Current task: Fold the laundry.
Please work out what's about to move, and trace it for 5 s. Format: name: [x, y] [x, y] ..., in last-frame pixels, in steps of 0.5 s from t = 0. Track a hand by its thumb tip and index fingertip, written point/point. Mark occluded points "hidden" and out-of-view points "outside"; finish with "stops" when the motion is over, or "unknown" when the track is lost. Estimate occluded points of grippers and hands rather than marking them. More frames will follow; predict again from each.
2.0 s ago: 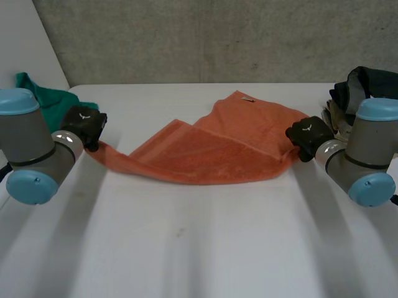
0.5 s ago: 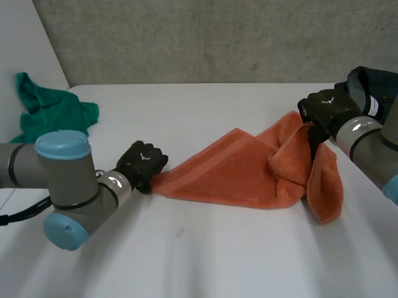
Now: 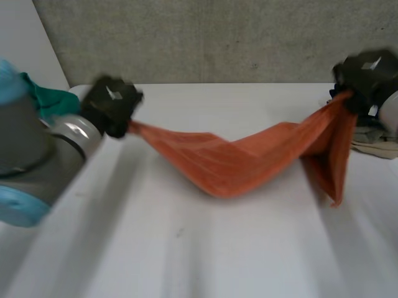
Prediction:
orange towel: [255, 155] [224, 137] [193, 143] [166, 130] [157, 125] [153, 123] [207, 158] [188, 47] [198, 125] [196, 148] [196, 148]
left robot hand: [121, 133]/[130, 124] [79, 81]/[78, 71] [77, 101]/[78, 92] [85, 52]/[84, 42] [86, 39]/[84, 28] [81, 40]/[79, 30] [89, 116]/[93, 109] outside [80, 129]/[85, 116] [83, 150]/[92, 112] [83, 166]/[97, 128]
right robot hand: [351, 107]/[343, 91] [301, 64]/[292, 49] [277, 92]/[271, 42] [273, 166]/[261, 131] [262, 179]/[254, 160] [249, 172]/[242, 157] [298, 143]/[287, 131] outside [291, 138]/[278, 119] [292, 165]/[281, 121] [302, 189]/[294, 161]

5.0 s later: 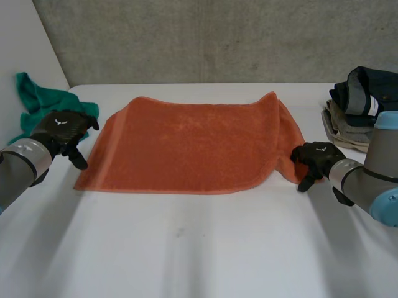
orange towel: [196, 148] [196, 148] [202, 148] [204, 149] [207, 150] [206, 134] [199, 92] [192, 49] [198, 81] [213, 161] [222, 187]
left robot hand: [83, 166]/[97, 128] [83, 169]/[96, 131] [78, 187]/[95, 156] [88, 186]/[103, 158] [98, 185]/[111, 160] [104, 184]/[116, 161] outside outside outside [60, 215]/[73, 204] [72, 191]/[82, 179]
right robot hand: [302, 189]/[294, 161] [291, 169]/[285, 156] [339, 164]/[330, 154] [336, 169]/[326, 159] [333, 175]/[323, 163] [331, 178]/[322, 166] outside outside outside [368, 202]/[340, 183] [359, 204]/[332, 175]

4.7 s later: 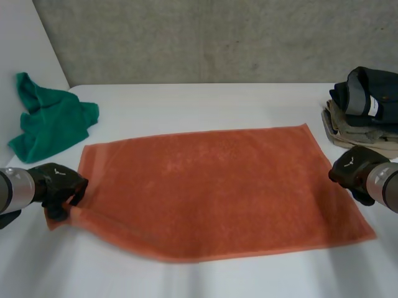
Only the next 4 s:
orange towel: [219, 194] [224, 182] [226, 178] [227, 184] [228, 191] [229, 181] [227, 181] [225, 183] [227, 191]
left robot hand: [60, 215]/[73, 204] [79, 175]/[87, 163] [87, 160]/[93, 148] [82, 178]/[90, 166] [76, 196]/[86, 184] [76, 169]/[82, 157] [80, 164]/[85, 153] [79, 174]/[85, 162] [68, 211]/[81, 197]
right robot hand: [368, 202]/[340, 183] [353, 205]/[327, 170] [345, 224]/[323, 185] [363, 241]/[339, 211] [379, 238]/[353, 213] [339, 212]/[316, 169] [325, 258]/[302, 217] [334, 236]/[321, 217] [364, 225]/[342, 207]

